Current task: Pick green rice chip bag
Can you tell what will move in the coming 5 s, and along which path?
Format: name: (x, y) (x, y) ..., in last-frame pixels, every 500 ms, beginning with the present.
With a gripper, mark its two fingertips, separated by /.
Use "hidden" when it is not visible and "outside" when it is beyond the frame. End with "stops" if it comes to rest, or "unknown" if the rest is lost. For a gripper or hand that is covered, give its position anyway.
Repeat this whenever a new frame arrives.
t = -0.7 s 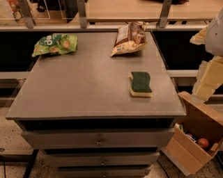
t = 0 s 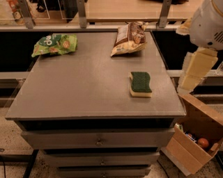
robot gripper: (183, 92)/(177, 31) (160, 76)/(154, 17) (141, 66)/(135, 13) (126, 59)/(120, 12) (110, 54)/(108, 10) (94, 49)/(92, 10) (88, 49)/(86, 10) (75, 47)/(74, 12) (65, 48)/(65, 16) (62, 51)/(60, 22) (62, 55)/(62, 28)

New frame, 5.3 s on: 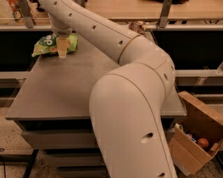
robot gripper: (62, 57)/(62, 31) (62, 55)/(63, 31) (61, 53)/(64, 31) (61, 51)/(64, 32) (61, 50)/(64, 33) (58, 52)/(62, 35) (58, 54)/(61, 37) (58, 54)/(61, 39) (58, 52)/(60, 44) (59, 50)/(61, 44) (60, 48)/(61, 44)

